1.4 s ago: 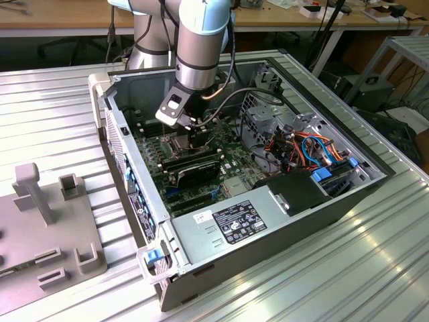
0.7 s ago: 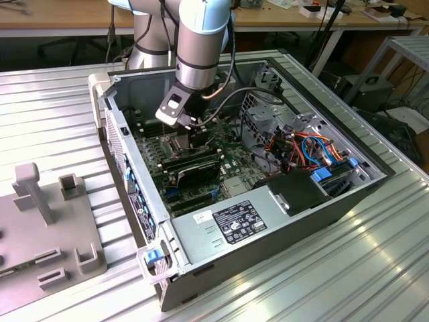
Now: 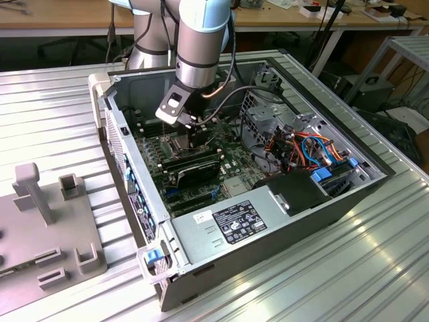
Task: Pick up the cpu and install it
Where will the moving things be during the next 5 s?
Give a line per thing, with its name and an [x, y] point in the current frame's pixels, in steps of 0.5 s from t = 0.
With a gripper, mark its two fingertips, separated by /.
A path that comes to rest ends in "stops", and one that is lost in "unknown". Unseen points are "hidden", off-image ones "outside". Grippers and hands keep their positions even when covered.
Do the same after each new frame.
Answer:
gripper: [192, 149]/[182, 134] [192, 147]/[182, 132] [192, 146]/[183, 131] [191, 144]/[184, 134] [188, 140]/[186, 137] stops

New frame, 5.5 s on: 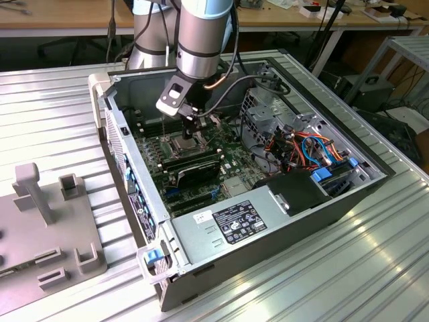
gripper: [188, 137]/[188, 137] [188, 133]/[188, 133] [189, 130]/[189, 130] [189, 128]/[189, 128] [189, 128]/[189, 128] [189, 128]/[189, 128] [189, 128]/[189, 128] [190, 127]/[189, 127] [190, 125]/[190, 125] stops

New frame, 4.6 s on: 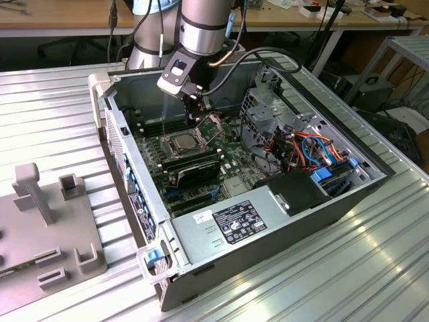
gripper: [190, 123]/[190, 123] [190, 123]/[190, 123] [190, 123]/[190, 123] [192, 123]/[191, 123] [195, 122]/[195, 122] [199, 121]/[199, 121] [203, 120]/[203, 120] [207, 119]/[207, 119] [213, 118]/[213, 118] [217, 117]/[217, 117] [221, 117]/[220, 116]

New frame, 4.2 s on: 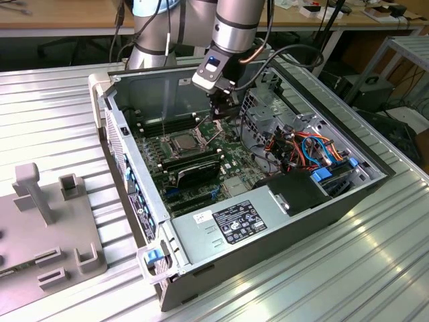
gripper: [214, 118]/[214, 118] [219, 117]/[218, 117] [222, 116]/[222, 116] [224, 116]/[224, 116] [226, 116]/[226, 115] [226, 116]/[226, 116] [226, 116]/[226, 116] [227, 117]/[227, 117] stops

